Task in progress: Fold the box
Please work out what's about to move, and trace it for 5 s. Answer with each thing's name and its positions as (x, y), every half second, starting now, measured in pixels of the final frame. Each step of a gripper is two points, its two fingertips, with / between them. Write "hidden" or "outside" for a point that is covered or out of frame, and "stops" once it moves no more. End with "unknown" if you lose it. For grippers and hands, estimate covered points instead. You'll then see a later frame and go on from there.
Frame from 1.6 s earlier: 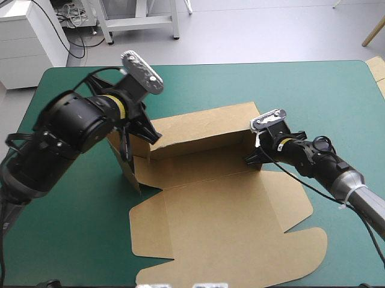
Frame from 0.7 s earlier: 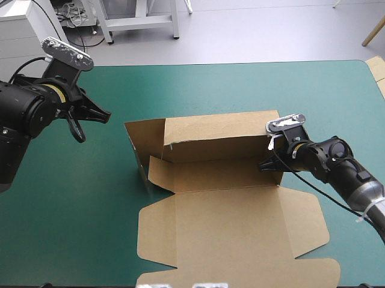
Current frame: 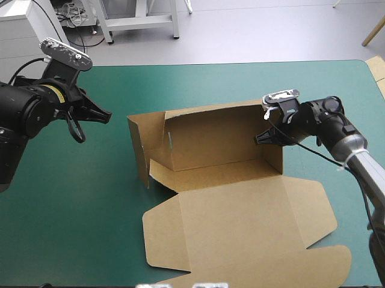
brown cardboard box: (232, 198) (232, 191) (231, 185) (231, 185) (231, 185) (235, 181) (248, 168) (260, 156) (266, 150) (258, 148) (253, 147)
left gripper: (86, 116)/(83, 112) (86, 116)/(83, 112) (86, 116)/(83, 112) (86, 116)/(83, 112) (86, 116)/(83, 112) (85, 115)/(82, 112) (80, 113)/(78, 109) (76, 110)/(74, 107) (76, 124)/(75, 121) (93, 143)/(92, 140) (125, 134)/(124, 131)
right gripper: (266, 136)/(271, 134) (262, 121)/(272, 117) (258, 108)/(273, 102) (262, 111)/(277, 104) (261, 116)/(277, 110) (260, 120)/(277, 115) (280, 106)/(292, 102) (299, 92)/(307, 90) (311, 84)/(317, 83) (311, 82)/(316, 80) (309, 81)/(315, 80)

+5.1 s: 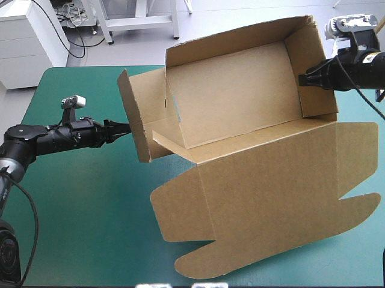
brown cardboard box: (253, 147) (253, 147) (256, 150) (243, 140) (236, 133) (229, 125) (223, 117) (221, 130) (220, 164) (219, 188) (219, 187)
left gripper: (134, 129)/(133, 126) (142, 117)/(141, 114) (148, 115)/(147, 112) (149, 104)/(147, 101) (155, 101)/(149, 98) (162, 97)/(150, 96) (168, 94)/(151, 93) (159, 98)/(155, 97) (163, 116)/(159, 115) (165, 131)/(161, 130) (170, 135)/(157, 133)
right gripper: (309, 81)/(315, 80) (309, 81)/(314, 80) (302, 85)/(307, 83) (281, 80)/(286, 79) (276, 77)/(281, 76) (272, 74)/(277, 73) (267, 70)/(272, 70) (265, 78)/(270, 78) (259, 101)/(264, 100) (254, 121)/(259, 120) (248, 123)/(262, 121)

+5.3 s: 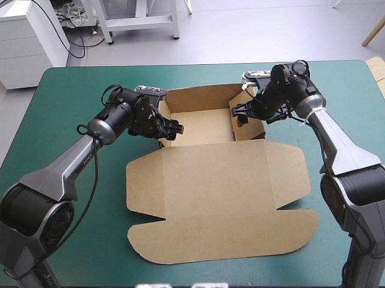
brown cardboard box: (218, 181) (218, 181) (218, 181) (218, 181) (218, 181) (217, 181) (219, 178) (226, 180) (233, 182) stops
left gripper: (175, 136)/(147, 131) (149, 122)/(133, 111) (124, 127)/(117, 113) (107, 175)/(101, 163) (103, 216)/(97, 204) (101, 224)/(94, 210) stops
right gripper: (241, 124)/(268, 121) (254, 109)/(277, 103) (264, 99)/(284, 92) (261, 104)/(281, 97) (249, 114)/(271, 108) (250, 123)/(262, 120) (253, 121)/(258, 120) (254, 122)/(266, 118) (255, 118)/(275, 112) (255, 111)/(276, 104) (253, 116)/(269, 111)

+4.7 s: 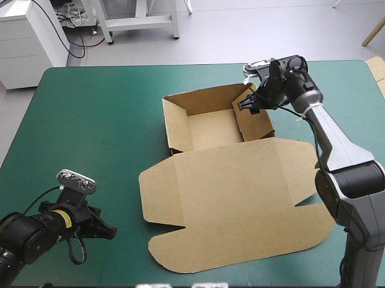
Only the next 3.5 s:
brown cardboard box: (233, 182) (233, 182) (235, 182) (287, 159) (323, 158) (328, 163) stops
left gripper: (100, 224)/(93, 211) (99, 226)/(93, 213) (99, 227)/(93, 214) (99, 227)/(93, 214) (99, 227)/(93, 214) (99, 228)/(92, 215) (99, 229)/(92, 216) (96, 235)/(91, 217)
right gripper: (253, 114)/(274, 107) (253, 118)/(266, 113) (258, 115)/(263, 114) (318, 93)/(323, 92) (372, 99)/(377, 100) (378, 110)/(384, 113) (374, 83)/(384, 87) (335, 122)/(350, 121)

